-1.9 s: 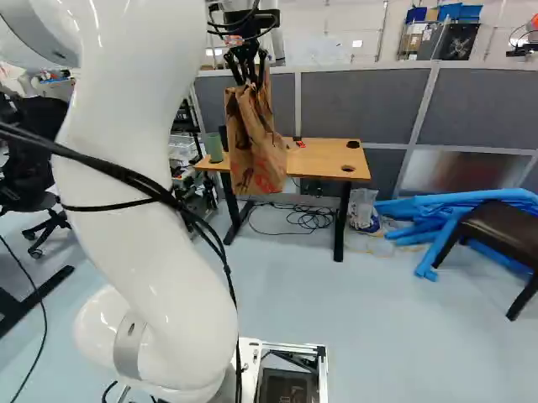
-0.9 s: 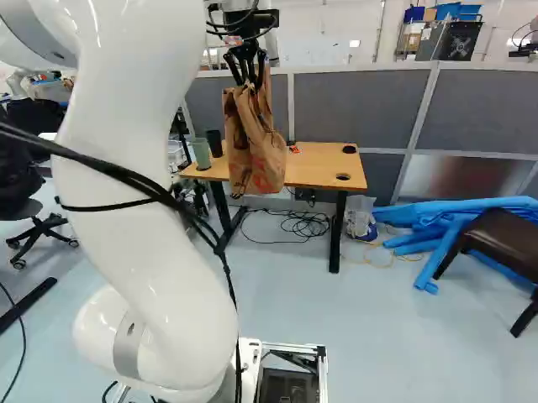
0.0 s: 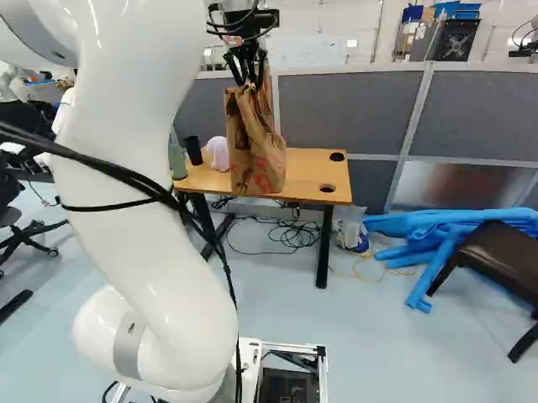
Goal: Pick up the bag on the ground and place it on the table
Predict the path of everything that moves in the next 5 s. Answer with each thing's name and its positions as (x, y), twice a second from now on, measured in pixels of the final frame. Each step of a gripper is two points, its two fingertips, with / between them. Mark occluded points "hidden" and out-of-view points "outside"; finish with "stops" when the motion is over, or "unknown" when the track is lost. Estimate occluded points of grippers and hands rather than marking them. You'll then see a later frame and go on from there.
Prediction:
brown paper bag: (255, 139) (254, 139) (255, 139) (254, 139) (254, 139) (256, 139) (259, 141) (264, 147) (267, 154) (271, 162) (272, 169)
black gripper with orange fingertips: (250, 102)/(255, 101) (250, 102)/(255, 101) (250, 102)/(255, 101) (250, 102)/(255, 101) (250, 102)/(255, 101) (251, 102)/(256, 101) (256, 106)/(260, 105) (261, 117)/(266, 116) (266, 127)/(270, 126) (268, 135)/(272, 134) (270, 143)/(274, 142)

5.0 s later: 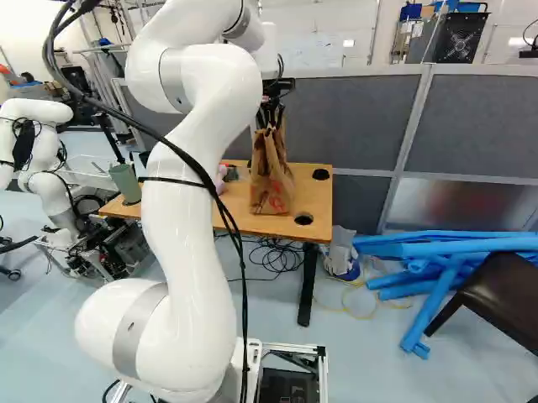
black gripper with orange fingertips: (270, 143)/(274, 142) (269, 149)/(276, 148) (263, 149)/(282, 147) (256, 147)/(290, 143) (254, 141)/(289, 138) (253, 135)/(289, 133) (251, 129)/(288, 127) (250, 120)/(288, 119) (248, 112)/(288, 111) stops

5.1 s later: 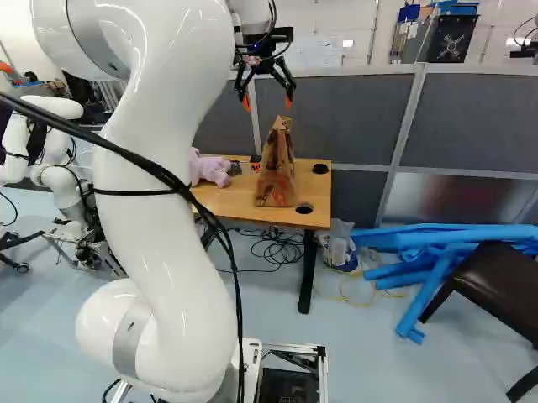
brown paper bag: (277, 165) (278, 158) (280, 152) stops
black gripper with orange fingertips: (249, 112)/(288, 109) (248, 112)/(288, 109) (249, 112)/(288, 109) (249, 113)/(289, 110) (249, 114)/(289, 112) (249, 116)/(289, 113) (248, 124)/(288, 121) (248, 132)/(287, 128) (247, 141)/(285, 138) (244, 154)/(282, 153) (240, 164)/(279, 164)

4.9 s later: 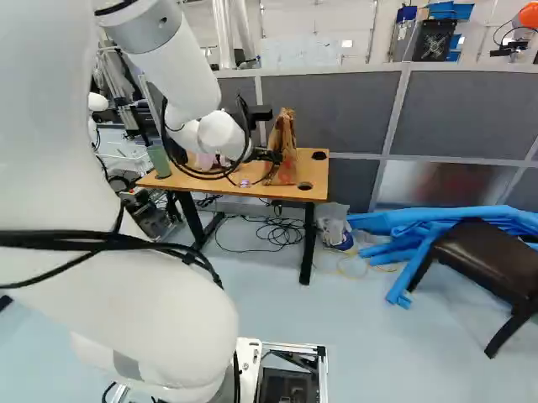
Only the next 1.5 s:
black gripper with orange fingertips: (241, 162)/(280, 162) (237, 173)/(277, 174) (234, 182)/(274, 184) (231, 190)/(272, 191)

